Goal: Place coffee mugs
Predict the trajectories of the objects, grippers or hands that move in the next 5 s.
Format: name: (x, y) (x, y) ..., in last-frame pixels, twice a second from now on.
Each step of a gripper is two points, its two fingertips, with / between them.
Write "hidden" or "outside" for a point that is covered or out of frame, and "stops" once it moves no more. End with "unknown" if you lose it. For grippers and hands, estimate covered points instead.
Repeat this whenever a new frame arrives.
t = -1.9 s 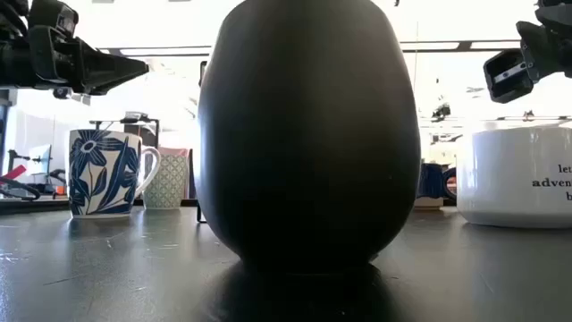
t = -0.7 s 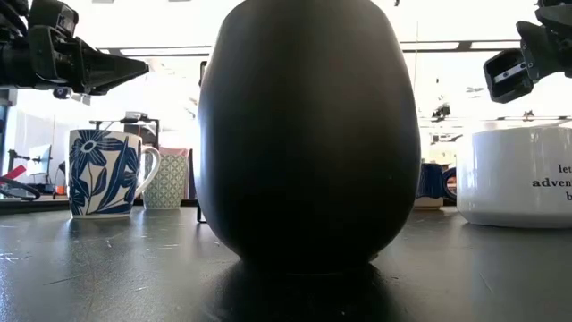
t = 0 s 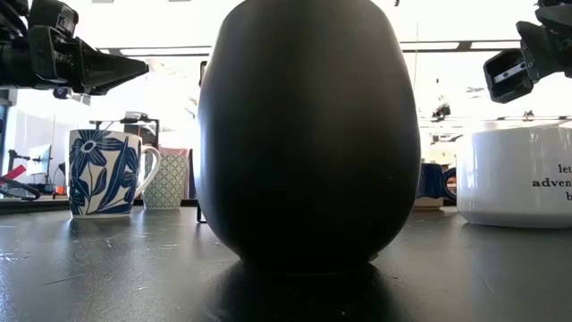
right gripper: (518, 24)/(537, 12) (518, 24)/(537, 12) (518, 24)/(537, 12) (518, 24)/(537, 12) (518, 22)/(537, 10) (518, 19)/(537, 7) (518, 17)/(536, 5) (499, 7)/(512, 2) (472, 23)/(478, 19) (449, 59)/(450, 51) (443, 72)/(440, 63)

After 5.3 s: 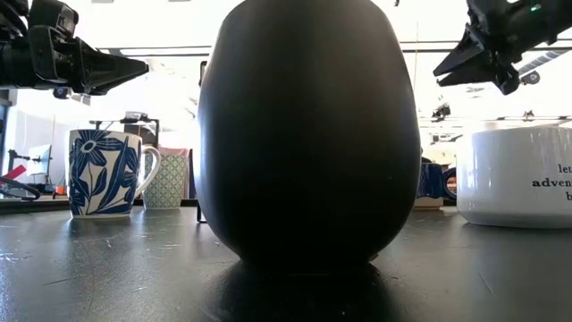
right gripper: (439, 84)/(434, 73) (429, 115)/(418, 108) (437, 135)/(426, 132) (429, 149)/(420, 148) (419, 160)/(411, 158) (415, 168)/(409, 166) (392, 149)/(386, 147) (367, 131)/(361, 129) (337, 123)/(332, 121) (321, 121)/(315, 119) (317, 122)/(311, 120)

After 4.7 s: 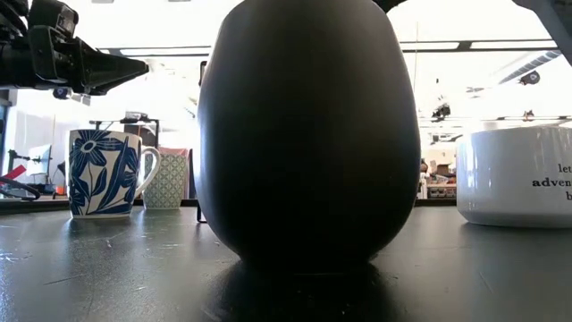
right gripper: (317, 121)/(312, 119) (316, 123)/(311, 121) (315, 125)/(309, 123) (313, 130)/(308, 128) (311, 139)/(305, 137) (309, 146)/(303, 145) (308, 150)/(303, 148) (309, 152)/(304, 150) (309, 154)/(304, 152) (312, 158)/(305, 156) (315, 158)/(303, 157)

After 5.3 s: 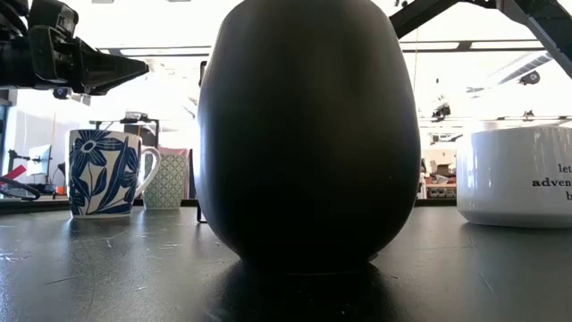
red and white patterned mug: hidden hidden hidden hidden hidden hidden hidden (471, 166) (426, 138) hidden hidden
right gripper: (316, 158)/(302, 157) (318, 149)/(304, 147) (331, 128)/(317, 126) (371, 113)/(357, 112) (438, 117)/(429, 116) (468, 137)/(456, 136) (481, 155)/(468, 153) (463, 146)/(459, 144) (402, 114)/(397, 111) (345, 104)/(341, 101) (325, 106)/(320, 103)

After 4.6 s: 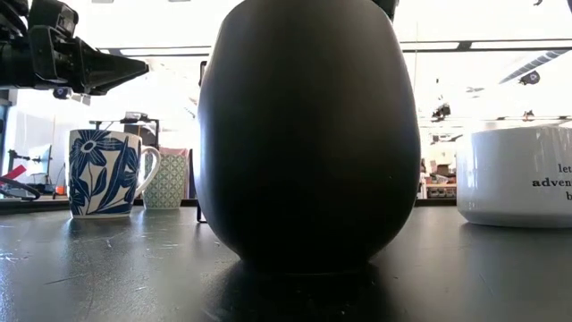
left gripper: (148, 70)/(146, 64) (148, 70)/(146, 64) (148, 70)/(146, 64) (148, 70)/(146, 64) (148, 70)/(146, 64) (148, 70)/(146, 64) (148, 70)/(146, 64) (148, 64)/(145, 59) (149, 62)/(146, 57) (156, 82)/(155, 78) (161, 110)/(161, 107)
right gripper: (340, 103)/(335, 100) (321, 106)/(316, 104) (305, 111)/(301, 108) (305, 116)/(300, 113) (307, 118)/(299, 116) (313, 113)/(299, 110) (322, 101)/(309, 99) (335, 94)/(322, 92) (341, 93)/(328, 90) stops

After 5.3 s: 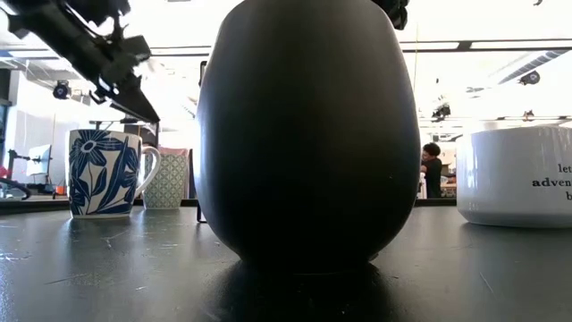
green and white patterned mug: (163, 182) (162, 182) (159, 182) (162, 179) (195, 164) hidden hidden hidden hidden hidden hidden
left gripper: (157, 123)/(159, 119) (164, 146)/(166, 142) (165, 161)/(163, 157) (172, 167)/(168, 163) (201, 152)/(197, 148) (240, 141)/(236, 138) (262, 143)/(258, 140) (270, 146)/(266, 142) (275, 148)/(271, 145) (281, 150)/(277, 147) (286, 152)/(282, 148)
right gripper: (348, 94)/(334, 91) (350, 95)/(337, 92) (352, 95)/(338, 92) (352, 95)/(339, 92) (352, 95)/(339, 92) (352, 95)/(339, 92) (357, 99)/(343, 96) (360, 102)/(347, 99) stops

